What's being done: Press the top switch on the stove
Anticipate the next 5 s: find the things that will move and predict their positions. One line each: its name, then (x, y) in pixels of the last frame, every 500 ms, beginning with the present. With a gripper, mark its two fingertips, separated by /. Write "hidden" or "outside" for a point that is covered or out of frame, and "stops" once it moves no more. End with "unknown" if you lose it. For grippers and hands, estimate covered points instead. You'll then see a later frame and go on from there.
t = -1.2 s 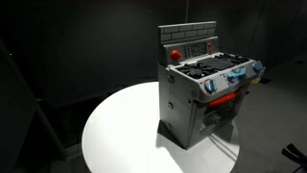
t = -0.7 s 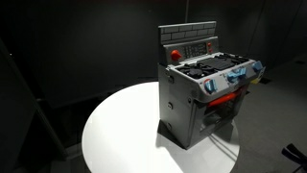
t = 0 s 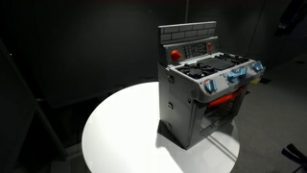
black robot gripper: (277, 35)/(287, 33) (254, 35)/(265, 33) (239, 39)/(251, 36) (230, 41)/(242, 38) (228, 43)/(240, 39) (225, 45)/(238, 41) (222, 47)/(234, 43) (218, 47)/(230, 44) (214, 47)/(226, 44) (211, 47)/(224, 44) (210, 47)/(223, 43)

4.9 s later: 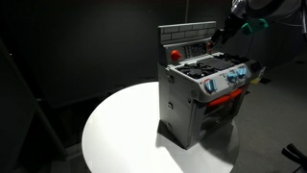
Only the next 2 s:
black robot gripper: (211, 47)/(223, 43) (210, 47)/(222, 43) (213, 46)/(225, 43) (227, 43)/(240, 42) (241, 40)/(255, 41)

